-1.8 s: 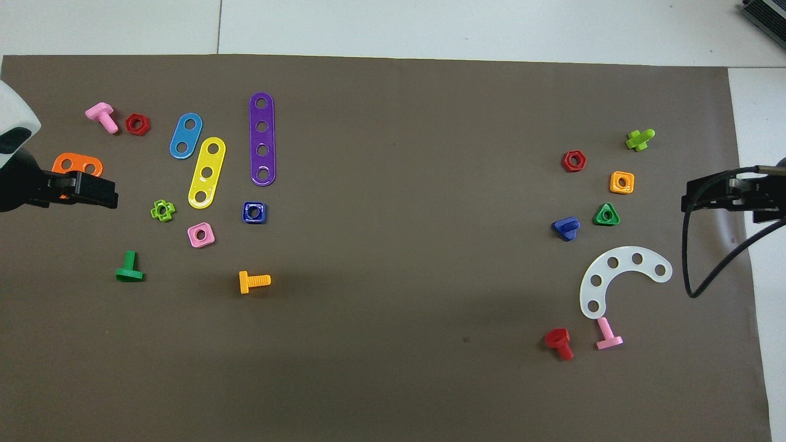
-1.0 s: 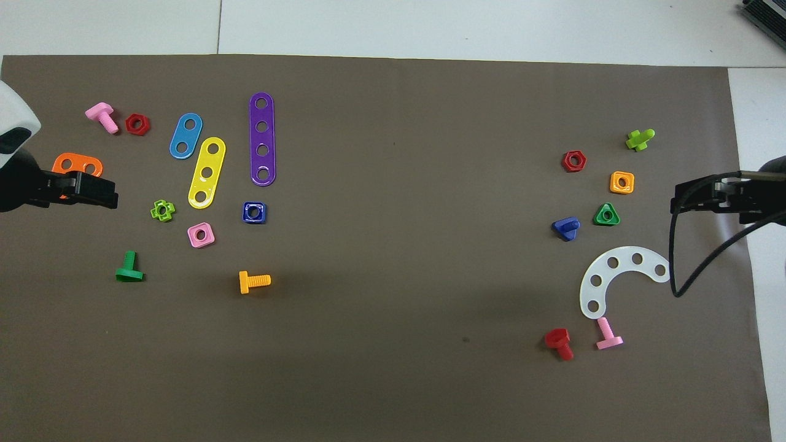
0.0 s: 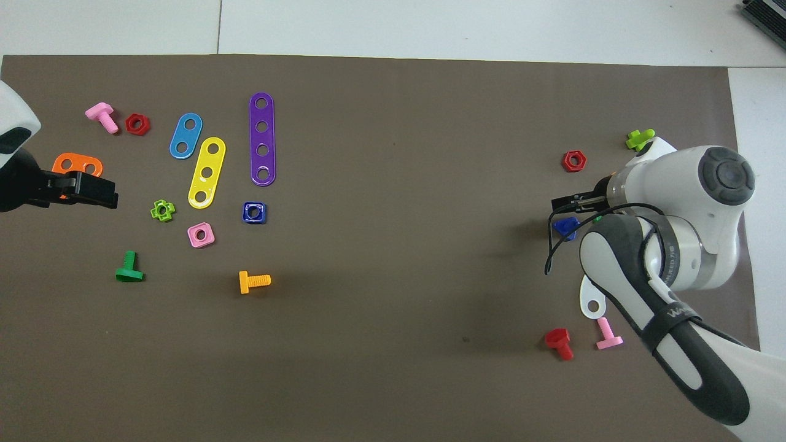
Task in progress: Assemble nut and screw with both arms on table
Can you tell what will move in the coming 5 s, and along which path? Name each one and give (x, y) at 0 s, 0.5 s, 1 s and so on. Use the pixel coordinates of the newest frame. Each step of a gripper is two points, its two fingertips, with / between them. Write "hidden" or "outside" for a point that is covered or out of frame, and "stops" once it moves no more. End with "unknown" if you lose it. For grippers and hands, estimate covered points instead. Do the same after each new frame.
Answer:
robot's right gripper: (598, 202)/(556, 207) (582, 209)/(557, 213) (578, 213)/(556, 216) (575, 214)/(557, 216) (575, 214)/(557, 216) (560, 216)/(559, 216) (562, 211)/(559, 212) (578, 219)/(547, 224) (576, 219)/(550, 223) (571, 219)/(555, 221) (569, 216)/(557, 218)

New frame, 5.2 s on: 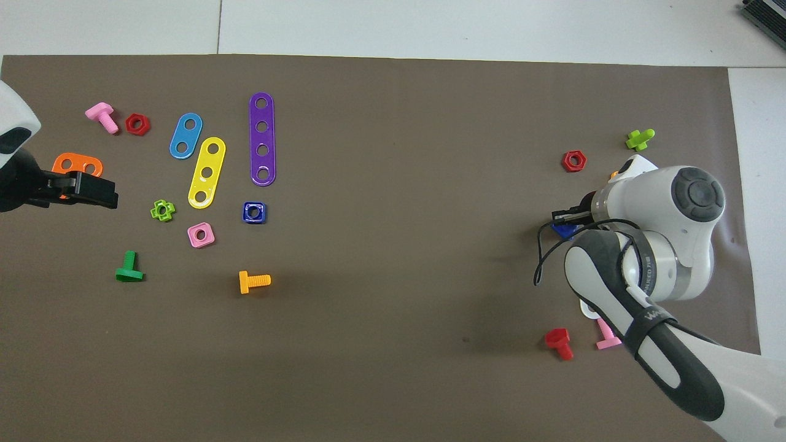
blue triangular-head screw: (565, 228) (565, 228) (565, 230) (566, 225) (508, 198) (395, 203) hidden (387, 222) stops
robot's left gripper: (109, 199)/(44, 199) (109, 199)/(44, 199) (109, 199)/(44, 199) (109, 199)/(44, 199) (109, 199)/(44, 199) (109, 199)/(44, 199) (109, 199)/(44, 199) (109, 199)/(44, 199) (109, 199)/(44, 199) (111, 199)/(46, 199) (139, 204)/(76, 201)
robot's right gripper: (567, 217)/(559, 218) (570, 218)/(555, 220) (566, 221)/(557, 223) (570, 216)/(561, 217) (509, 188)/(500, 187) (401, 199)/(392, 197) (392, 212)/(382, 210) (427, 195)/(384, 182) (608, 154)/(555, 137) (732, 199)/(667, 184) (757, 210)/(689, 195)

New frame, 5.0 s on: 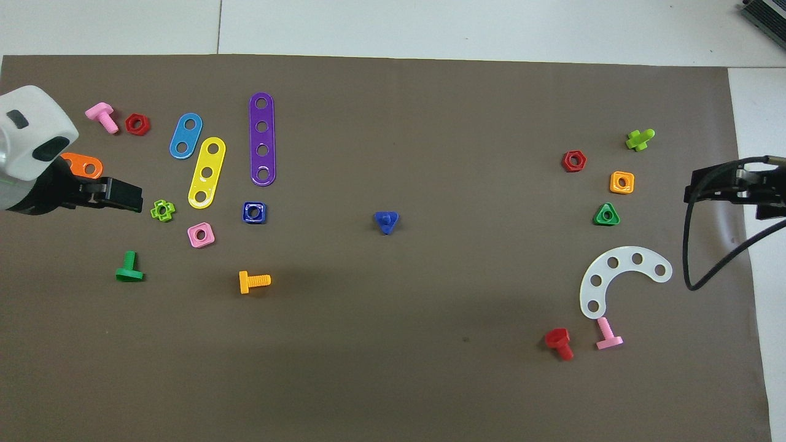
blue square nut: (254, 212) (254, 212) (254, 212) (254, 212) (254, 212) (254, 212) (254, 212) (254, 212) (254, 211) (279, 205) (330, 205)
robot's left gripper: (133, 203)/(70, 200) (185, 204)/(130, 203) (217, 199)/(167, 199) (258, 203)/(216, 204) (264, 200)/(226, 201) (266, 207)/(234, 208) (268, 210)/(239, 211) (265, 212)/(241, 212) (262, 210)/(241, 210) (286, 202)/(264, 202) (345, 203)/(322, 204)
robot's right gripper: (757, 210)/(690, 195) (746, 220)/(680, 204) (743, 220)/(676, 205) stops

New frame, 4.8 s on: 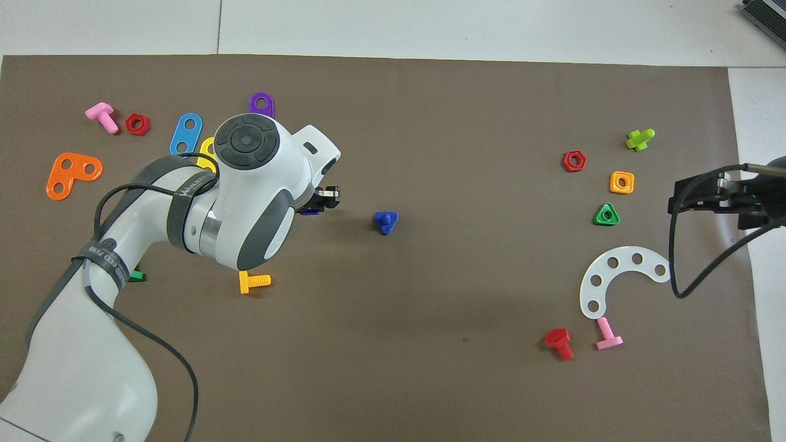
blue square nut: (311, 204) (350, 207) (387, 210) hidden hidden hidden hidden hidden hidden hidden (389, 219)
robot's left gripper: (318, 204)/(296, 204) (366, 206)/(344, 207) (389, 211)/(367, 213) (393, 212)/(371, 214) (395, 212)/(373, 214) (397, 216)/(376, 218) (398, 212)/(377, 214) (398, 216)/(377, 218) (402, 214)/(377, 217) (397, 199)/(353, 205) (320, 152)/(272, 162)

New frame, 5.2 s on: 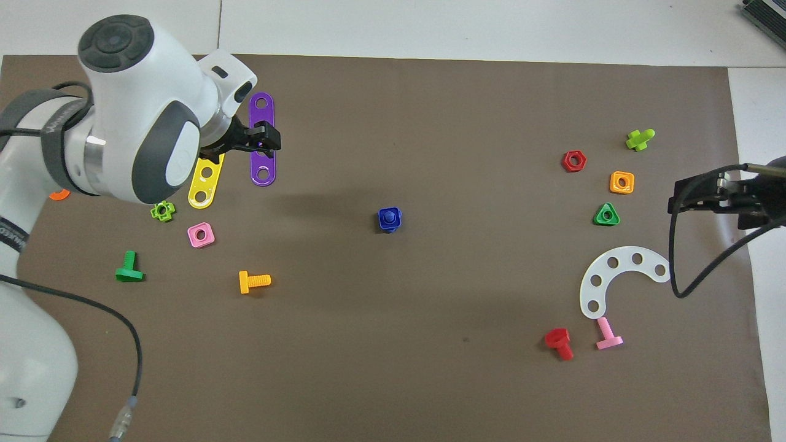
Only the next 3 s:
robot's left gripper: (266, 151)/(216, 156) (187, 169)/(133, 173) (122, 185)/(56, 192) (122, 197)/(54, 204) (125, 199)/(56, 204) (120, 199)/(52, 201) (117, 192)/(48, 194)

